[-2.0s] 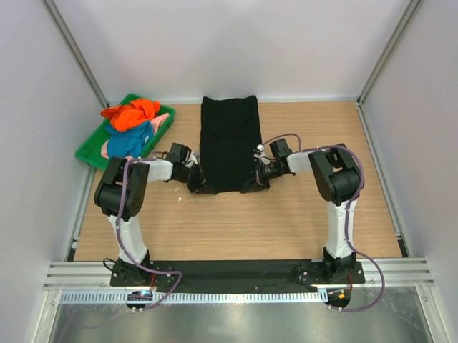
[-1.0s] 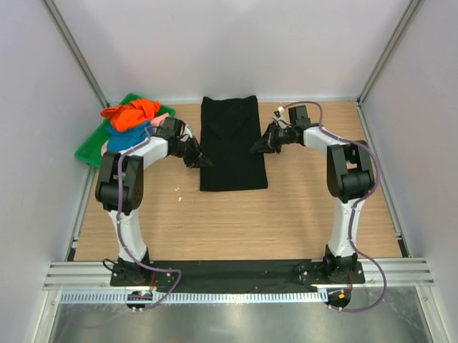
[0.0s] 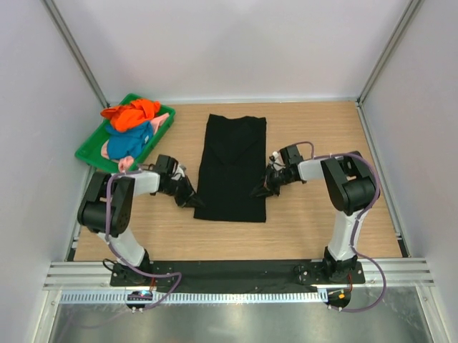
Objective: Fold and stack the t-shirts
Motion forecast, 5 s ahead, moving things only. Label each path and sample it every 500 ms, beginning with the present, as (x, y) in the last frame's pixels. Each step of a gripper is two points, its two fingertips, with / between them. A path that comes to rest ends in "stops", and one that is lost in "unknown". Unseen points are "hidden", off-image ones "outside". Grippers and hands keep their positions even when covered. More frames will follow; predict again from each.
black t-shirt: (233, 170) (233, 174) (234, 177) (233, 182) (232, 195) (232, 196) (232, 192) (231, 190) stops
robot's left gripper: (204, 206)/(204, 206) (202, 193)/(203, 192) (207, 174)/(208, 174) (203, 182)/(203, 182) (196, 201)/(196, 201) (200, 181)/(201, 181) (200, 189)/(200, 188) (196, 185)/(196, 185) (197, 181)/(197, 181) stops
robot's right gripper: (251, 196)/(251, 196) (255, 190)/(256, 190) (254, 176)/(254, 176) (253, 176)/(254, 176) (252, 194)/(253, 194) (254, 187)/(255, 188) (252, 183)/(252, 183) (252, 177)/(252, 178) (258, 175)/(258, 175) (260, 178)/(261, 178) (264, 175)/(265, 176)

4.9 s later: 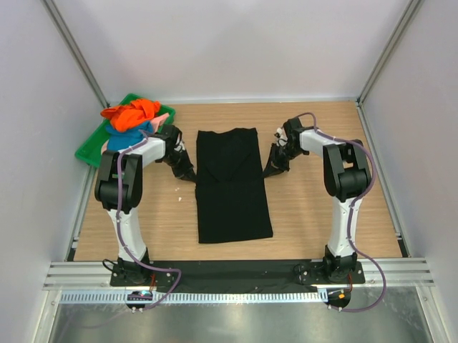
robot's left gripper: (196, 181)/(198, 180) (183, 171)/(193, 166) (189, 238)/(199, 232) (194, 242)/(202, 235) (196, 244)/(202, 237) (197, 244)/(203, 237) (200, 241)/(202, 238) (201, 240)/(202, 239) (201, 240)/(202, 239) (202, 236)/(202, 236) (203, 232)/(203, 232)
robot's right gripper: (263, 176)/(264, 176) (270, 183)/(278, 186) (270, 223)/(280, 227) (267, 230)/(277, 236) (267, 230)/(276, 236) (266, 230)/(273, 236) (268, 231)/(277, 237) (268, 230)/(275, 238) (268, 231)/(272, 236) (272, 233)/(272, 233) (275, 235)/(275, 235)

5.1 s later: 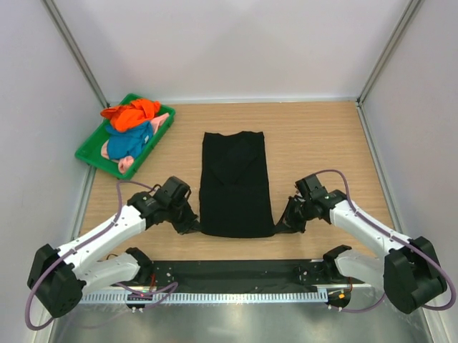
black t-shirt: (235, 186) (233, 172) (233, 166) (233, 162) (233, 160) (233, 159) (234, 156) (234, 154) (234, 154) (232, 172) (231, 189)
robot's left gripper: (202, 228)/(202, 228) (199, 191)/(199, 191) (203, 159)/(203, 159) (203, 142)/(204, 142) (204, 135)/(204, 135) (207, 133)/(207, 133) (209, 127)/(211, 126) (199, 119)/(206, 112) (216, 153)/(217, 151) (208, 179)/(209, 178) (196, 187)/(201, 185)
robot's right gripper: (274, 231)/(274, 231) (266, 196)/(266, 196) (267, 167)/(267, 167) (267, 150)/(267, 150) (264, 142)/(264, 142) (263, 135)/(263, 135) (260, 129)/(262, 131) (264, 116)/(269, 123) (252, 148)/(255, 150) (250, 176)/(253, 177) (258, 185)/(265, 187)

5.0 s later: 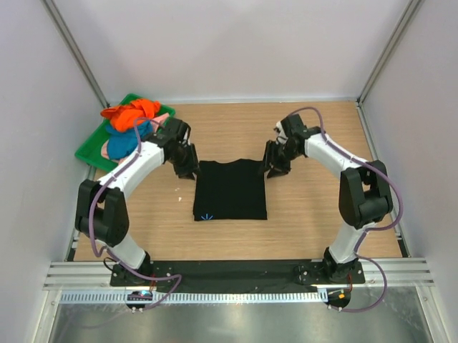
black t-shirt: (230, 191) (230, 191) (230, 191) (230, 191) (230, 187) (231, 180) stops
robot's left gripper: (195, 178)/(202, 176) (195, 169)/(203, 166) (199, 164)/(205, 162) (201, 164)/(203, 163) (201, 159)/(201, 159) (202, 152)/(203, 152) (193, 137)/(200, 134) (234, 155)/(234, 155) (236, 158)/(236, 158) stops
robot's right gripper: (259, 174)/(268, 177) (259, 163)/(267, 166) (257, 163)/(263, 165) (258, 165)/(259, 165) (260, 160)/(260, 160) (260, 154)/(261, 154) (267, 145)/(274, 147) (239, 180)/(239, 180) (223, 188)/(223, 188) (228, 200)/(228, 200) (230, 202)/(230, 202)

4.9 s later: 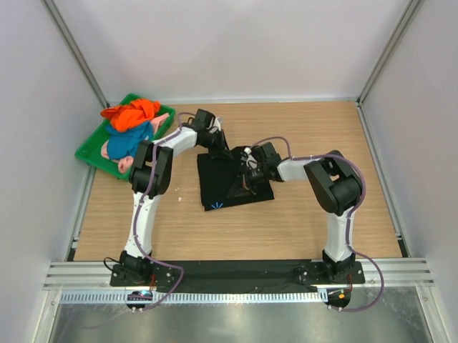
black t-shirt: (233, 179) (232, 179) (231, 179) (231, 179) (231, 179) (231, 179) (231, 179) (231, 179) (239, 174) (271, 161) (300, 147)
robot's left gripper: (233, 159)/(233, 159) (231, 159)/(234, 158) (225, 154)/(228, 153) (224, 196)/(225, 196) (218, 206)/(219, 205) (219, 180)/(220, 180) (209, 202)/(210, 201) (206, 208)/(207, 207) (200, 211)/(202, 211) (195, 219)/(196, 218) (195, 223)/(196, 223)
robot's right gripper: (228, 197)/(228, 197) (230, 189)/(230, 189) (239, 195)/(239, 195) (253, 188)/(253, 188) (258, 187)/(258, 188) (255, 137)/(262, 140) (253, 150)/(261, 150) (249, 151)/(253, 150) (253, 152)/(253, 152) (302, 141)/(302, 141) (336, 119)/(336, 119)

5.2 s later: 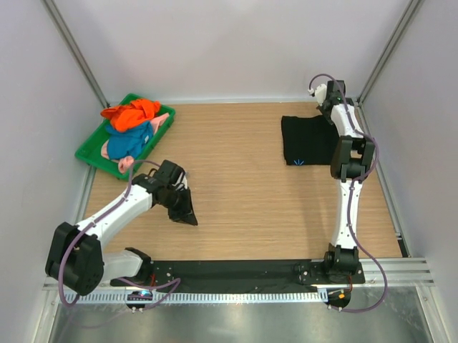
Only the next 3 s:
black t-shirt: (313, 141) (329, 130) (333, 126) stops
robot's left gripper: (196, 223)/(197, 223) (197, 224)/(198, 224) (196, 226)/(197, 226) (196, 225)/(197, 224) (202, 203)/(204, 202) (195, 207)/(202, 202) (193, 217)/(197, 211)
robot's right gripper: (337, 119)/(337, 119) (354, 109)/(354, 109) (349, 105)/(349, 105) (346, 104)/(362, 96) (296, 100)/(321, 93) (279, 179)/(298, 186) (280, 206)/(293, 215)

